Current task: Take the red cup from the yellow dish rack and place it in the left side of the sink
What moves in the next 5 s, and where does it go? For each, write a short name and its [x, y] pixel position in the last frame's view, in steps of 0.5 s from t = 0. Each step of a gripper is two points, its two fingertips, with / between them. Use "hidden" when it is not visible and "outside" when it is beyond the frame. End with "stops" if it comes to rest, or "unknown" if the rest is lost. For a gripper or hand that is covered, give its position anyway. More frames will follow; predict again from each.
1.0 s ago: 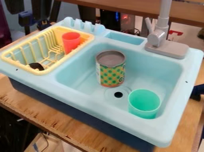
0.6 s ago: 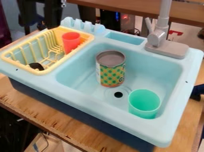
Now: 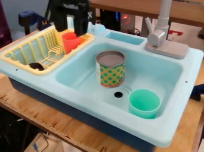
red plastic cup: [71, 43] [71, 43] [71, 43] [71, 42] [65, 25] [60, 14] [63, 40] [70, 66] [80, 76] [78, 82] [74, 82]
black robot gripper: [61, 31]/[81, 35] [69, 34]/[87, 39] [67, 35]/[82, 40] [66, 35]/[77, 40] [61, 18]/[70, 22] [56, 5]/[64, 9] [58, 31]/[66, 37] [66, 57]/[73, 65] [76, 68]/[83, 76] [74, 74]/[82, 83] [69, 74]/[80, 82]

